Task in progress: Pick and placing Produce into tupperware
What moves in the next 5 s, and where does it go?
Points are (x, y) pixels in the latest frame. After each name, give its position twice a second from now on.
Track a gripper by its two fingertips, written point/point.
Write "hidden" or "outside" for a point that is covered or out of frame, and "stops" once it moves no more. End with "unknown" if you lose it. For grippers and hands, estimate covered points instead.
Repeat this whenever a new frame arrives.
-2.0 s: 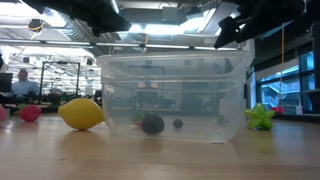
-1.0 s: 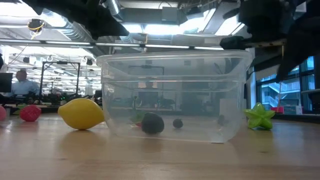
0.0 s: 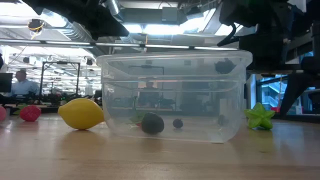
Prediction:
green starfruit: (259, 116) (259, 116) (259, 116) (258, 116) (256, 112) (239, 91) (202, 53) (175, 30) (183, 68) (191, 107) (193, 114)
dark plum: (153, 123) (153, 123) (153, 123) (153, 123) (153, 123) (153, 123) (153, 123) (150, 123) (140, 122) (130, 120) (127, 120)
robot's right gripper: (282, 123)/(238, 114) (286, 135)/(242, 126) (277, 134)/(235, 123) (272, 132)/(240, 125) (271, 132)/(242, 125) (245, 86)/(224, 86) outside (170, 39)/(157, 53) (172, 49)/(160, 61) (203, 30)/(192, 37) (218, 71)/(208, 73)

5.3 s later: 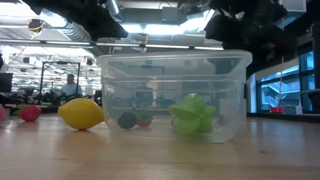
small dark berry: (222, 120) (222, 120) (222, 120) (222, 120) (223, 120) (228, 119) (223, 98) (187, 17) (186, 58) (194, 80) hidden
robot's right gripper: (228, 93)/(215, 93) (227, 102)/(215, 102) (227, 118)/(214, 115) (231, 131)/(218, 127) (228, 130)/(221, 128) (226, 130)/(220, 128) (225, 104)/(219, 104) (188, 21)/(184, 26) (189, 60)/(183, 64) (200, 84)/(189, 86) (203, 68)/(189, 71)

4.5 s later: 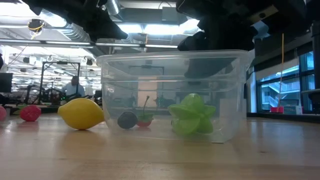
robot's left gripper: (127, 37)/(127, 37) (127, 38)/(128, 36) (126, 40)/(129, 33) (127, 39)/(130, 28) (127, 38)/(131, 28) (127, 38)/(131, 28) (127, 38)/(131, 28) outside (106, 12)/outside (84, 49)/(77, 29) (83, 71)/(74, 60)
robot's right gripper: (200, 84)/(189, 86) (203, 68)/(189, 71) (215, 23)/(205, 30) (246, 10)/(236, 19) (239, 49)/(236, 54) (235, 51)/(235, 55) (242, 46)/(244, 51) (247, 48)/(247, 53) (247, 52)/(247, 57) stops

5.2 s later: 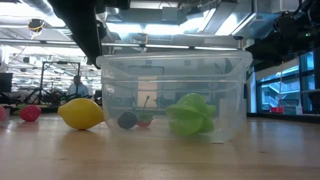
robot's left gripper: (101, 69)/(97, 58) (90, 80)/(83, 74) (90, 86)/(83, 84) (98, 80)/(92, 76) (95, 79)/(87, 74) (92, 94)/(83, 91) (90, 103)/(82, 103) (86, 115)/(78, 117) (93, 116)/(85, 120) (91, 118)/(82, 123) (89, 121)/(82, 125)

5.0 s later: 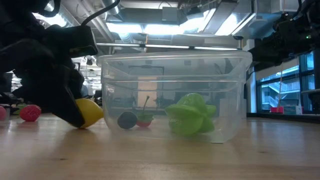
green starfruit: (190, 114) (190, 114) (190, 114) (190, 114) (190, 114) (190, 114) (190, 114) (190, 114) (190, 114) (203, 116) (208, 116)
yellow lemon: (81, 113) (85, 113) (87, 108) (97, 80) (119, 24) hidden hidden (162, 45) (151, 71) (160, 104) (163, 113)
robot's left gripper: (89, 121)/(82, 125) (90, 120)/(85, 123) (93, 118)/(88, 122) (103, 85)/(102, 81) (118, 42)/(113, 35) outside (166, 2)/outside (167, 57)/(158, 47) (152, 87)/(136, 81) (154, 87)/(139, 82) (155, 55)/(143, 50)
robot's right gripper: (248, 56)/(248, 60) (248, 56)/(248, 60) (248, 56)/(248, 60) (247, 54)/(247, 58) (246, 46)/(247, 51) stops

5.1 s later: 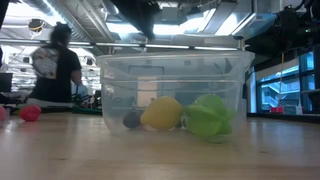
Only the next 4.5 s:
red strawberry: (30, 113) (30, 113) (30, 113) (30, 113) (30, 113) (30, 113) (30, 113) (29, 113) (35, 108) (43, 102)
robot's left gripper: (151, 40)/(141, 32) (118, 13)/(106, 2) (101, 19)/(87, 13) (72, 65)/(48, 61) (56, 97)/(25, 97) (50, 105)/(16, 105) (39, 118)/(8, 120) (39, 119)/(16, 121) (35, 119)/(22, 120) (76, 84)/(67, 82)
robot's right gripper: (246, 45)/(246, 51) (246, 46)/(246, 51) (247, 47)/(247, 52) (247, 48)/(247, 53) (247, 51)/(247, 57) stops

